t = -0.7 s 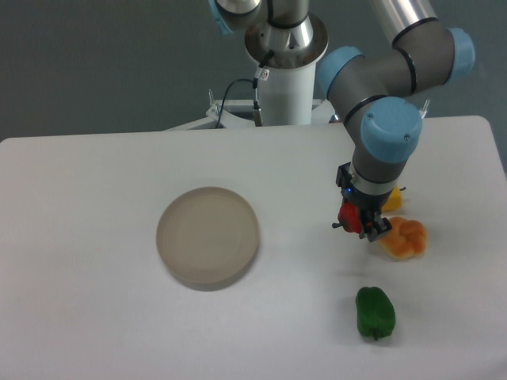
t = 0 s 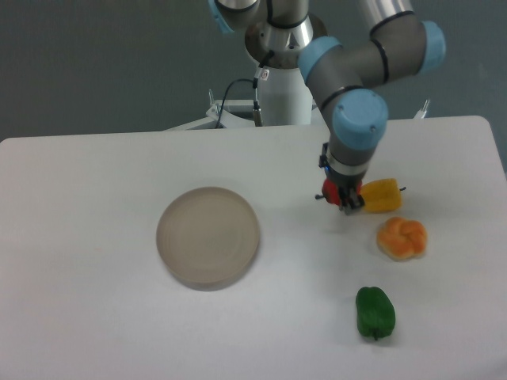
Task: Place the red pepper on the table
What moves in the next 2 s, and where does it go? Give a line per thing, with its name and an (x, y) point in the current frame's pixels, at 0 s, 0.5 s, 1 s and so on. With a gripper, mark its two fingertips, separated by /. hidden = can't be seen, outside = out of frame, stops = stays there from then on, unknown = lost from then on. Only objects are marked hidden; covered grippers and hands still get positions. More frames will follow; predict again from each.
red pepper: (338, 192) (303, 176) (299, 180) (295, 184) (295, 184)
gripper: (344, 202)/(339, 193) (305, 181)/(303, 173) (293, 193)/(282, 164) (314, 210)/(297, 174) (335, 244)/(315, 206)

